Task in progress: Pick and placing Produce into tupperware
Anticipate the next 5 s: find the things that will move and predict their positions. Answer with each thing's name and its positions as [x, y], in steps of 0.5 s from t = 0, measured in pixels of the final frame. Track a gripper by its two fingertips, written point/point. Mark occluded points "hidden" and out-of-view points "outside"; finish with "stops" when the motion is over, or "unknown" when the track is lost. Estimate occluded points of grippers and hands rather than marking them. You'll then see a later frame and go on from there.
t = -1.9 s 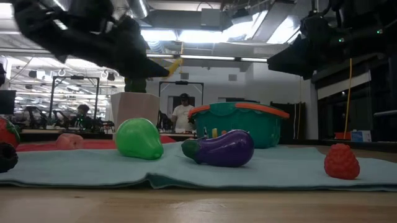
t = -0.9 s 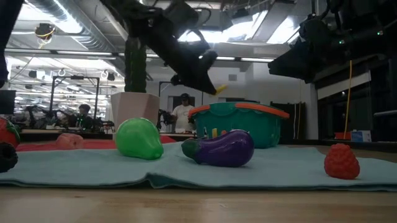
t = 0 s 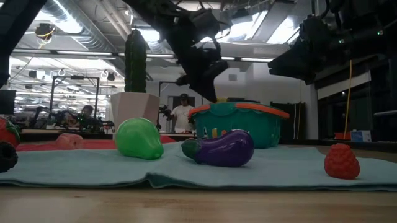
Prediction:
robot's left gripper: [215, 102]/[215, 102] [215, 115]/[215, 115] [213, 116]/[214, 116] [224, 103]/[227, 104] [220, 82]/[221, 82] [185, 60]/[185, 59] [147, 58]/[145, 56] [131, 49]/[130, 47] [130, 50]/[129, 49] [122, 47]/[121, 46] [120, 48]/[117, 45]
robot's right gripper: [268, 66]/[269, 72] [268, 67]/[269, 72] [268, 67]/[269, 72] [268, 67]/[269, 73] [269, 69]/[269, 74] [270, 68]/[269, 74] [272, 55]/[268, 64] [290, 39]/[279, 52] [294, 41]/[281, 53] [313, 60]/[294, 73] [339, 112]/[314, 116]

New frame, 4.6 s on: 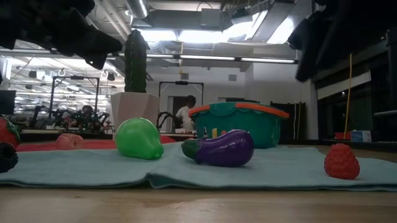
red toy raspberry: [342, 162] [342, 162] [342, 162] [342, 162] [342, 162] [342, 162] [343, 163] [344, 161] [334, 135] [312, 96] [294, 82]
robot's left gripper: [121, 47]/[119, 45] [119, 48]/[116, 45] [118, 50]/[117, 48] [117, 51]/[117, 51] [117, 53]/[116, 52] [117, 55]/[114, 53] [116, 55]/[115, 54] [116, 55]/[115, 54] [117, 55]/[115, 54] [116, 55]/[116, 54] [114, 61]/[112, 60]
robot's right gripper: [321, 70]/[300, 82] [344, 117]/[318, 120] [361, 151]/[329, 146] [358, 151]/[327, 146] [358, 157]/[327, 151] [357, 173]/[326, 164] [354, 172]/[329, 165] [347, 170]/[333, 166] [340, 137]/[329, 137] [309, 87]/[304, 89] [295, 89]/[293, 92]

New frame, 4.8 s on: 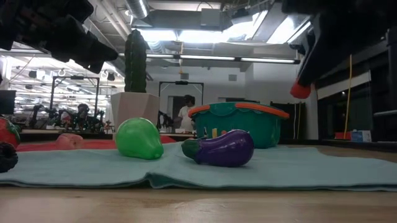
red toy raspberry: [301, 89] [283, 72] hidden hidden hidden hidden hidden hidden hidden hidden hidden
robot's left gripper: [116, 56]/[115, 55] [114, 63]/[112, 61] [114, 61]/[114, 61] [115, 62]/[113, 61] [115, 63]/[112, 61] [112, 71]/[109, 69] [110, 73]/[109, 73] [109, 74]/[108, 74] [109, 77]/[106, 75] stops
robot's right gripper: [303, 87]/[300, 89] [285, 66]/[282, 70] [288, 56]/[287, 57] [275, 53]/[273, 56] [262, 64]/[258, 70] [242, 97]/[238, 99] [236, 124]/[232, 124] [236, 133]/[232, 133] [235, 144]/[231, 142] [233, 148]/[230, 145] [233, 148]/[230, 146]

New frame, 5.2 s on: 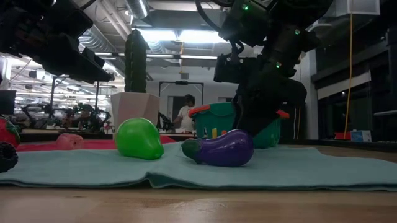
red toy raspberry: hidden hidden hidden hidden hidden [223, 126] [223, 117] [224, 108] [241, 81] [262, 62] [260, 67]
robot's left gripper: [109, 79]/[105, 77] [108, 78]/[106, 78] [107, 78]/[107, 78] [108, 79]/[105, 78] [108, 80]/[104, 78] [108, 79]/[105, 78] [107, 79]/[106, 79] [107, 79]/[106, 78] [108, 79]/[105, 78] [112, 78]/[108, 76] [120, 81]/[119, 81]
robot's right gripper: [233, 148]/[230, 146] [233, 150]/[231, 148] [233, 153]/[230, 151] [233, 152]/[231, 151] [228, 137]/[227, 137] [224, 130]/[224, 130] [223, 129]/[222, 129] [225, 109]/[224, 111] [241, 81]/[240, 84] [261, 61]/[259, 65] [263, 66]/[262, 69]

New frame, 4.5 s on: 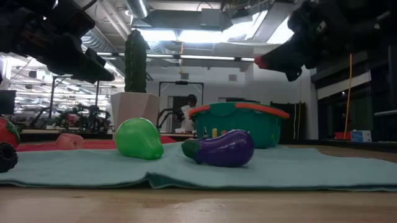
red toy raspberry: [262, 62] [260, 67] [259, 72] [258, 75] [257, 77] [257, 93] hidden hidden hidden hidden hidden
robot's left gripper: [112, 78]/[108, 76] [120, 81]/[119, 81] [125, 84]/[124, 84] [127, 86]/[126, 85] stops
robot's right gripper: [261, 61]/[259, 65] [263, 66]/[262, 69] [258, 66]/[259, 68] [253, 76]/[255, 77] [256, 75]/[257, 77] [254, 96]/[255, 97] [245, 111]/[246, 112] [244, 119]/[245, 120] [242, 113]/[244, 116] [236, 82]/[238, 87] [243, 68]/[241, 77]

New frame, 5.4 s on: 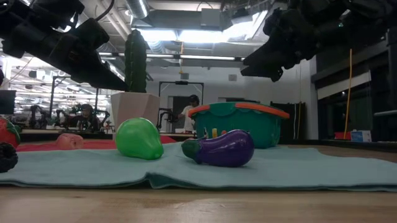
pink toy fruit: [69, 142] [69, 142] [69, 142] [69, 142] [69, 142] [69, 142] [69, 142] [69, 142] [69, 142] [67, 142] [73, 128]
robot's left gripper: [129, 89]/[125, 87] [120, 85]/[110, 76] [106, 74]/[95, 63] [81, 94]/[68, 86] [75, 109]/[59, 105] [85, 110]/[71, 108] [79, 127]/[62, 127] [74, 150]/[54, 154] [75, 148]/[56, 152] [69, 149]/[59, 151] [72, 138]/[65, 138]
robot's right gripper: [243, 63]/[241, 73] [245, 57]/[241, 68] [247, 60]/[244, 72] [251, 68]/[247, 79] [250, 72]/[246, 83] [243, 86]/[239, 94] [237, 73]/[233, 82] stops

